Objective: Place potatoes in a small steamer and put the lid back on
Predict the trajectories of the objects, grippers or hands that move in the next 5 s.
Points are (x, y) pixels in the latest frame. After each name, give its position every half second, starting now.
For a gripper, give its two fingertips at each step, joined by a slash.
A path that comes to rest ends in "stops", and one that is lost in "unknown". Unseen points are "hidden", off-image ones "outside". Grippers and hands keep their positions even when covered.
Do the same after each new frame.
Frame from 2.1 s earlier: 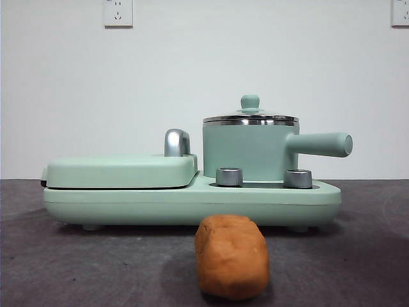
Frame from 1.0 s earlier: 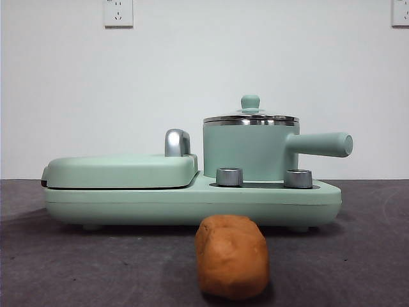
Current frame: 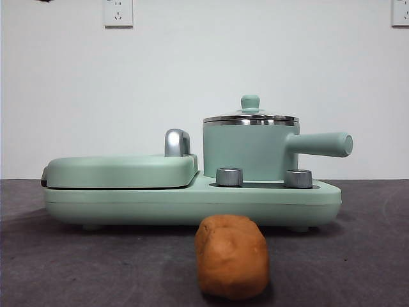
glass lid with green knob: (251, 113) (251, 113) (251, 113) (251, 113) (251, 113) (251, 113) (251, 113) (249, 99) (221, 62) (162, 40) (141, 26)
left gripper: outside (108, 19)/(134, 0) (181, 41)/(221, 5) (227, 68)/(269, 46) (235, 96)/(274, 85) (232, 100)/(267, 92) (237, 111)/(263, 107) (240, 94)/(260, 91) (211, 52)/(231, 49) (153, 25)/(173, 25) (133, 9)/(153, 9)
right gripper: outside outside outside outside outside outside outside outside outside (231, 125)/(312, 161) (182, 253)/(271, 258)

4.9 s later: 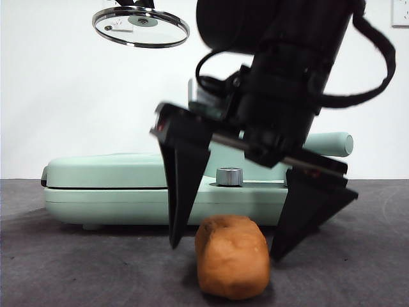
glass lid with green knob: (141, 26) (141, 26) (137, 26) (131, 28) (129, 30) (128, 31) (128, 31) (129, 34) (148, 40) (191, 50) (235, 84)
orange-brown potato: (232, 257) (237, 253) (218, 138) (245, 86) (251, 105) (249, 132) hidden hidden hidden hidden hidden
left gripper: (133, 9)/(153, 9) (133, 9)/(153, 9) (129, 10)/(150, 10) (124, 12)/(144, 12) (121, 14)/(142, 15) (121, 15)/(142, 16) (121, 15)/(142, 16) (122, 17)/(142, 18) (139, 22)/(160, 23) (180, 35)/(201, 34) (226, 73)/(246, 72)
right gripper: (174, 248)/(273, 260) (202, 261)/(265, 251) (190, 145)/(246, 135) (225, 89)/(263, 88) (233, 108)/(265, 108) (233, 134)/(259, 132) (228, 125)/(262, 130) (238, 75)/(273, 89) (269, 37)/(309, 49) outside outside

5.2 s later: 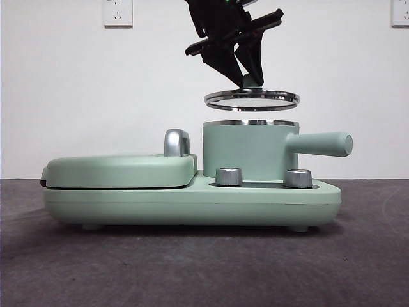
glass lid with green knob: (252, 97) (252, 104) (249, 111) stops
left gripper: (242, 88)/(263, 86) (243, 96)/(263, 94) (238, 106)/(259, 104) (240, 108)/(260, 106) (241, 109)/(261, 106) (232, 112)/(267, 106) (194, 50)/(235, 31) outside outside outside outside

